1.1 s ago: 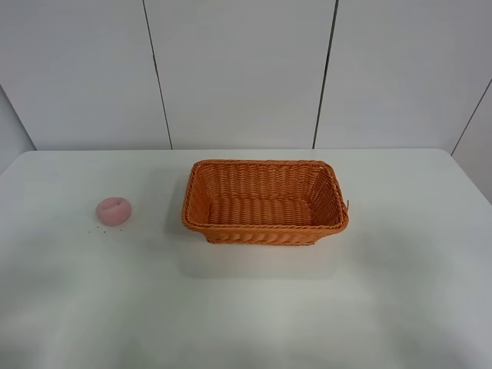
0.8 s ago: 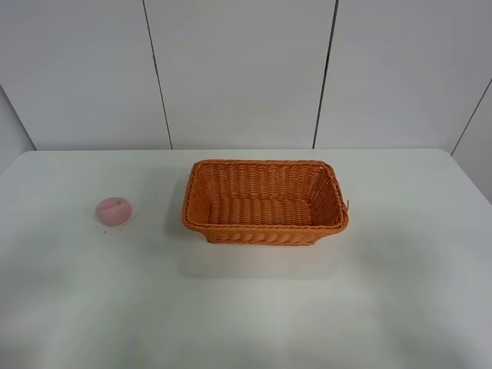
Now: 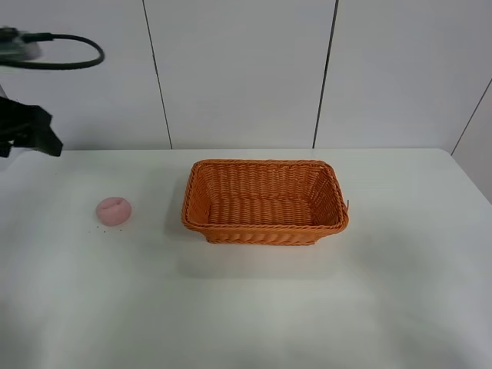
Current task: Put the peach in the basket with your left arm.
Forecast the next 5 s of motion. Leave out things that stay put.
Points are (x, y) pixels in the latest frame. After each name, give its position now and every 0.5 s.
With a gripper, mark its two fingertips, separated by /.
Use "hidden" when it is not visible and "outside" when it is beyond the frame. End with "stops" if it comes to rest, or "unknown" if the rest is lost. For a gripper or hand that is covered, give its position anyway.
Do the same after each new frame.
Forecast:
pink peach: (114, 211) (114, 211) (117, 213) (102, 193) (108, 175) (182, 166) (239, 164) (239, 185) (240, 206) (240, 213) (240, 213)
black robot gripper: (5, 157)/(58, 156) (79, 182)/(115, 180) (92, 216)/(126, 215) (85, 192)/(107, 194) (97, 171)/(110, 176) (174, 161)/(184, 167) (227, 150)/(239, 157) (210, 140)/(234, 145) (193, 129)/(228, 132) (149, 129)/(189, 130) (93, 134)/(135, 133)

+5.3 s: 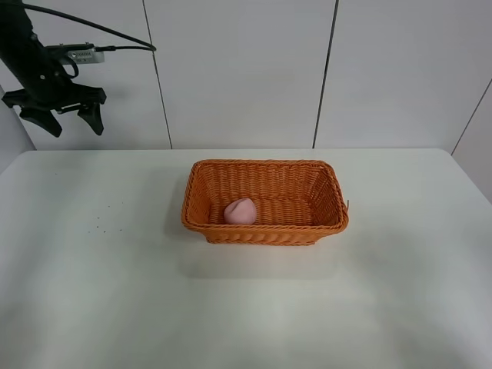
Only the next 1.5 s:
black robot gripper: (58, 137)/(100, 135) (0, 170)/(44, 168) outside outside

